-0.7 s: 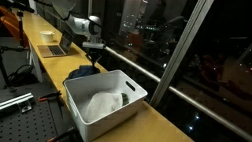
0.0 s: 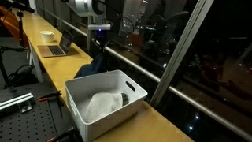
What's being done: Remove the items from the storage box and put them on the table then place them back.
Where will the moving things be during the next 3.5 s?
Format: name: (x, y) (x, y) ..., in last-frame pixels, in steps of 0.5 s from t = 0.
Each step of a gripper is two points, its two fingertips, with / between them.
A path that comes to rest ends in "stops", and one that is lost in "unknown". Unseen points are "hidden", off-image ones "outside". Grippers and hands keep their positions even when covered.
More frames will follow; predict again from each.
dark blue cloth: (92, 71) (106, 69) (120, 66) (129, 68) (117, 87) (115, 90) stops
gripper: (103, 53)/(103, 53) (119, 29)/(119, 29) (139, 3)/(139, 3) (136, 23)/(136, 23) (119, 63)/(118, 63) (112, 75)/(110, 74) (115, 74)/(105, 71) (110, 75)/(97, 71)

